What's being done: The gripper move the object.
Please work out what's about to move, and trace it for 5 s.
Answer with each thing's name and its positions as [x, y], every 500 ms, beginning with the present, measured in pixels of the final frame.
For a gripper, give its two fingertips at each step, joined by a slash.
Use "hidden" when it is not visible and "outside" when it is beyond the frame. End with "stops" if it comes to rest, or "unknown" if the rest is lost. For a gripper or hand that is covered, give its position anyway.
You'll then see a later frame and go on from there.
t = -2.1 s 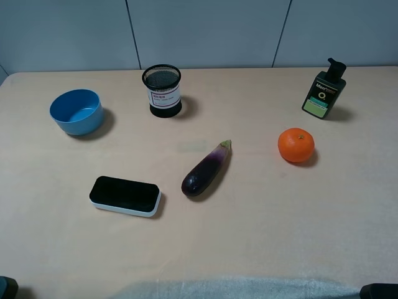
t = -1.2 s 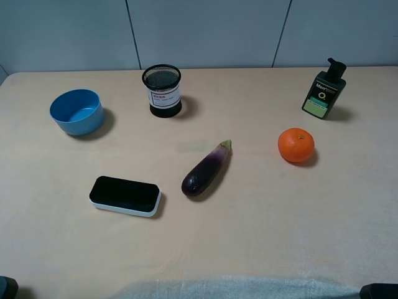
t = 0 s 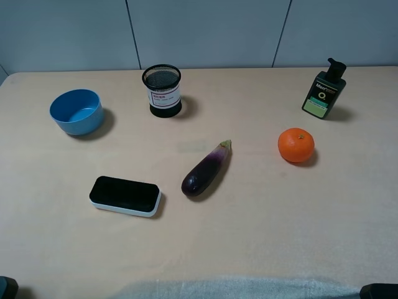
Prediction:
black robot gripper: outside outside outside outside outside [45, 90]/[78, 95] [79, 96]/[107, 103] [86, 105]/[114, 113] [87, 113]/[115, 122] [91, 119]/[112, 126] [95, 123]/[108, 128]

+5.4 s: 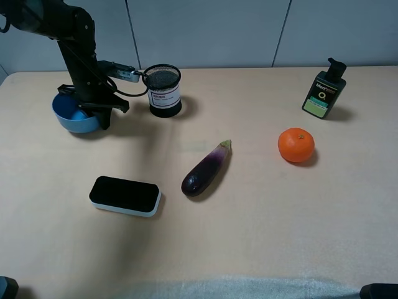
blue plastic bowl: [78, 110] [77, 111] [76, 111] [69, 97] [57, 73] [81, 42] [104, 40] [135, 49] [170, 64] [185, 77] [189, 84]
black robot gripper: [98, 126]/[104, 129] [98, 126]/[102, 128] [96, 126]/[101, 128] [92, 111]/[97, 113] [84, 90]/[88, 92] [108, 61]/[113, 64] [130, 60]/[135, 63] [158, 71]/[163, 74] [189, 88]/[194, 91] [201, 101]/[205, 104] [204, 107]/[208, 110]

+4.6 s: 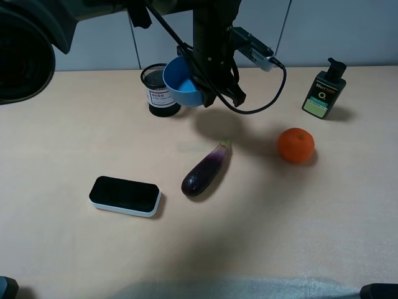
blue plastic bowl: [188, 80] [190, 85] [197, 97] [196, 96] [194, 93] [196, 97] [196, 103] [197, 105] [203, 112] stops
black robot gripper: [203, 104]/[207, 107] [204, 109]/[208, 112] [210, 120]/[214, 123] [209, 119]/[213, 122] [207, 116]/[211, 119] [209, 120]/[212, 123] [207, 125]/[211, 128] [207, 125]/[211, 129] [203, 122]/[214, 132] [199, 117]/[218, 136] [197, 107]/[221, 129]

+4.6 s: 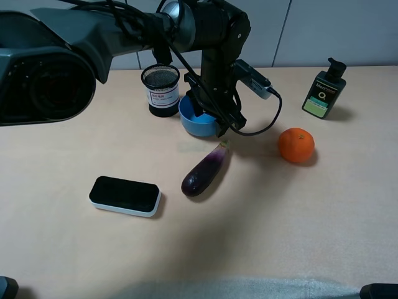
black robot gripper: [198, 116]/[219, 137] [197, 104]/[221, 127] [197, 91]/[224, 115] [193, 46]/[226, 72] [178, 11]/[216, 39] [126, 16]/[168, 50] [83, 35]/[124, 75] outside outside outside outside

